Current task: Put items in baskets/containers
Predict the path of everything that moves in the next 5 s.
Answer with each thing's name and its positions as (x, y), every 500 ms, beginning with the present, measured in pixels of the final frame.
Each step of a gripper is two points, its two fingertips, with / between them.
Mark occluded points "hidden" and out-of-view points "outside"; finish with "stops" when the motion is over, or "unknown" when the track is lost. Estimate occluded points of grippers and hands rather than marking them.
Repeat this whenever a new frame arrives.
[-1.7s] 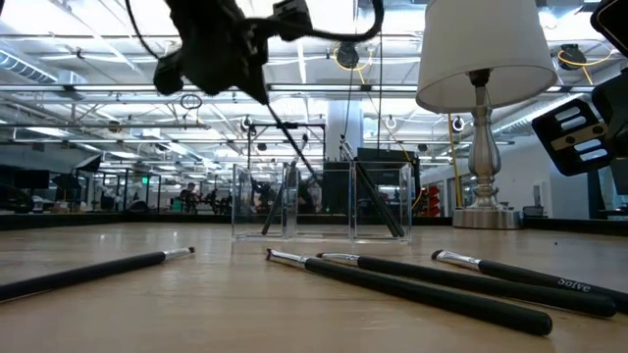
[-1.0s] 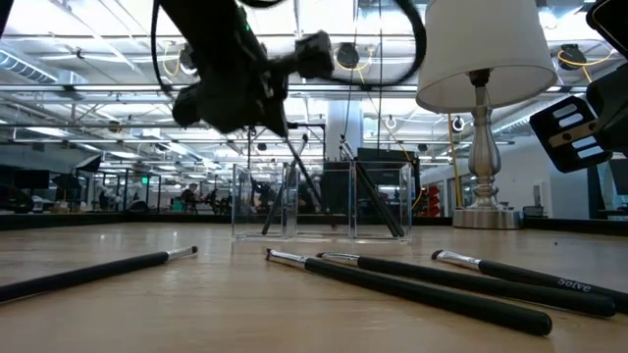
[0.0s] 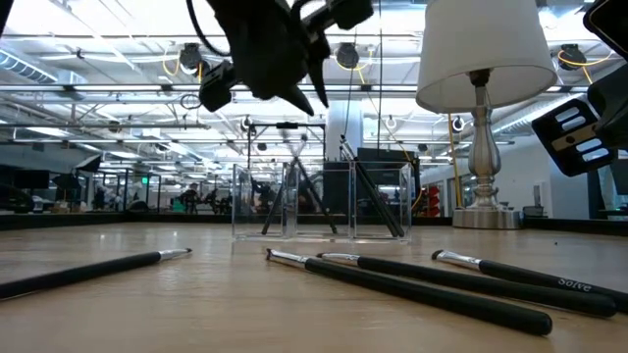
robot's left gripper: (328, 104)/(315, 111) (287, 26)/(277, 42) (158, 80)/(141, 71) (226, 45)/(224, 31) (220, 63)/(217, 53) (221, 35)/(222, 25) (229, 52)/(233, 45) stops
robot's right gripper: (587, 136)/(587, 136) (590, 136)/(590, 136) (610, 78)/(610, 78) (445, 95)/(445, 95) (412, 59)/(412, 59) (435, 138)/(435, 142) (419, 207)/(424, 234) (412, 253)/(422, 279) (440, 281)/(446, 296) (464, 300)/(467, 310) (465, 298)/(468, 301)

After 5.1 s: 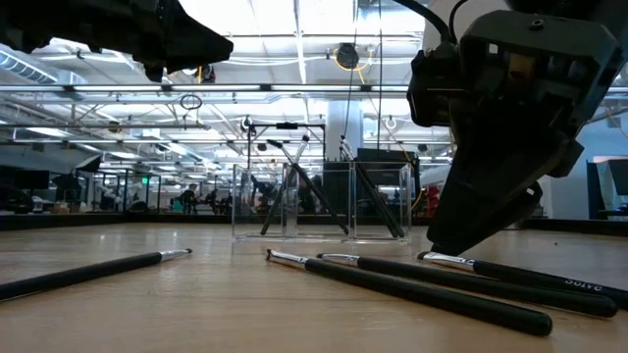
black makeup brush with Solve logo: (533, 278) (528, 278) (528, 278) (552, 265) (545, 151) (433, 54) (315, 78) (305, 143) (317, 179) (320, 185) (320, 185)
robot's right gripper: (463, 297)/(466, 300) (457, 337)/(464, 334) (469, 341)/(472, 338) (465, 325)/(465, 324) (409, 102)/(409, 102) outside (293, 17)/(293, 17) (278, 86)/(278, 86) (276, 120)/(277, 121) (279, 75)/(288, 84) (338, 51)/(335, 70)

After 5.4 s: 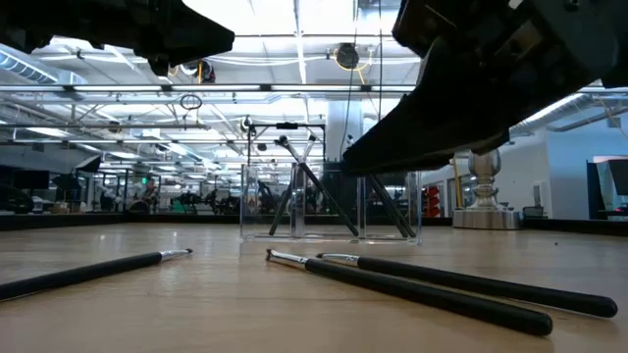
black makeup brush: (469, 282) (469, 282) (469, 282) (469, 282) (469, 282) (487, 277) (509, 270) (532, 264) (540, 267) (548, 270) (548, 270)
robot's left gripper: (233, 44)/(234, 36) (233, 44)/(234, 36) (233, 49)/(235, 42) (233, 51)/(235, 42) (235, 54)/(237, 46) (234, 59)/(236, 51) stops
robot's right gripper: (333, 158)/(333, 169) (258, 128)/(269, 136) (294, 206)/(304, 201) (340, 236)/(346, 230) (337, 233)/(343, 228) (349, 275)/(355, 267) (517, 336)/(507, 323) outside/(569, 351) (578, 280)/(549, 268) (428, 161)/(413, 172) (426, 278)/(410, 270)

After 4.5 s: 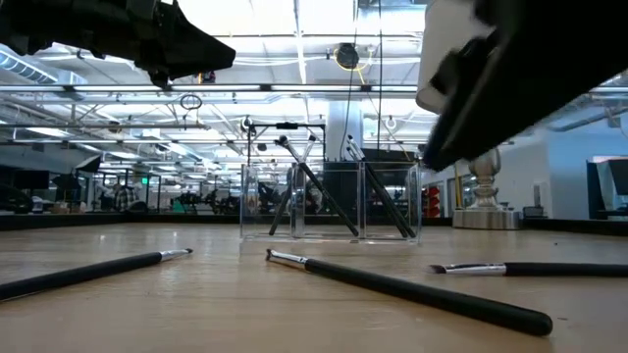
black makeup brush: (548, 270) (548, 270) (548, 270) (552, 270) (503, 170) (385, 84) (311, 70) (323, 138) (328, 175) (326, 184) (326, 186)
robot's right gripper: (428, 161)/(413, 172) (426, 278)/(410, 270) (420, 309)/(411, 301) (431, 307)/(431, 307) (376, 134)/(376, 134) outside (273, 17)/(273, 17) (306, 85)/(306, 85) (299, 136)/(299, 136) (289, 108)/(294, 112) outside/(299, 21)

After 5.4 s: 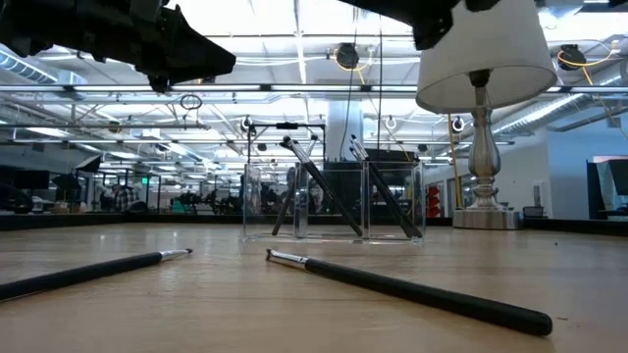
black makeup brush: (411, 290) (411, 290) (411, 290) (411, 290) (411, 290) (397, 288) (304, 271) (325, 270) (338, 271) (343, 272) (349, 272)
robot's left gripper: (233, 67)/(236, 59) (233, 67)/(235, 61) (230, 2)/outside outside outside outside outside outside (181, 30)/(162, 15) (213, 136)/(192, 126) (217, 178)/(172, 167)
robot's right gripper: outside (399, 80)/(380, 110) (392, 144)/(371, 183) (316, 140)/(321, 175) (281, 168)/(303, 187) (266, 248)/(296, 253) (296, 295)/(314, 287) (312, 330)/(313, 330) outside outside outside

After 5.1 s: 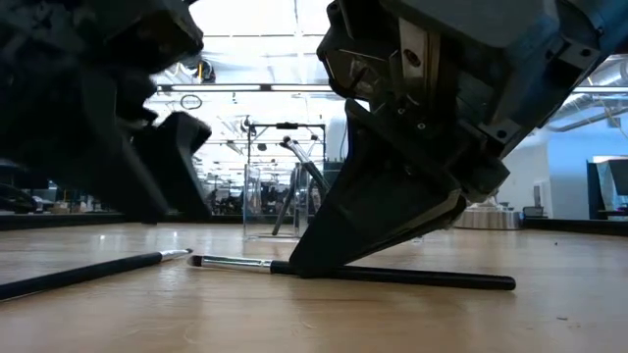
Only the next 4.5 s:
black makeup brush: (351, 273) (351, 273) (351, 273) (351, 273) (351, 273) (351, 273) (351, 273) (351, 273) (327, 253) (287, 218)
black makeup brush: (88, 272) (88, 272) (88, 272) (88, 272) (88, 272) (88, 272) (88, 272) (88, 272) (75, 271) (54, 269)
robot's left gripper: (210, 207)/(164, 205) (214, 254)/(170, 264) (218, 290)/(179, 309) (195, 290)/(151, 306) (176, 301)/(129, 317) (157, 307)/(131, 315) (148, 312)/(131, 318) (140, 315)/(139, 315) (155, 292)/(154, 292) (185, 180)/(185, 180)
robot's right gripper: outside outside outside outside outside outside outside outside (366, 293)/(369, 289) (492, 34)/(451, 93)

